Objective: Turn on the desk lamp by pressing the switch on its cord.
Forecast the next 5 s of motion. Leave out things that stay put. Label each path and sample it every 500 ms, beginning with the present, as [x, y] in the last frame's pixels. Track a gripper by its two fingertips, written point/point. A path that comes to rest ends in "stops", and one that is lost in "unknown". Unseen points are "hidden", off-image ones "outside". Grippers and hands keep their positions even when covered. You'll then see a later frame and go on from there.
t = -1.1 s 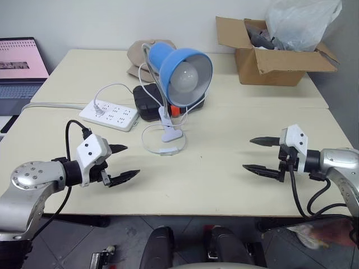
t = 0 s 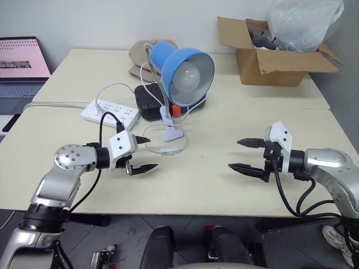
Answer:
white inline cord switch: [169, 151] [169, 151] [169, 151] [172, 151] [177, 154] [179, 155] [178, 156] [178, 157] [178, 158] [180, 156] [186, 153]
left gripper: [151, 141]/[158, 164] [163, 141]/[168, 163] [165, 148]/[168, 158] [168, 151]/[170, 157] [172, 153]/[174, 160] [174, 154]/[176, 161] [174, 154]/[176, 161] [174, 155]/[175, 162] [173, 156]/[174, 163] [175, 154]/[176, 161] [181, 150]/[182, 159]
right gripper: [237, 142]/[228, 165] [234, 145]/[225, 169] [235, 146]/[226, 170] [235, 145]/[226, 169] [208, 142]/[202, 168] [187, 143]/[184, 169] [182, 146]/[180, 170] [181, 151]/[180, 163] [181, 153]/[180, 163] [190, 144]/[189, 168] [216, 146]/[212, 173]

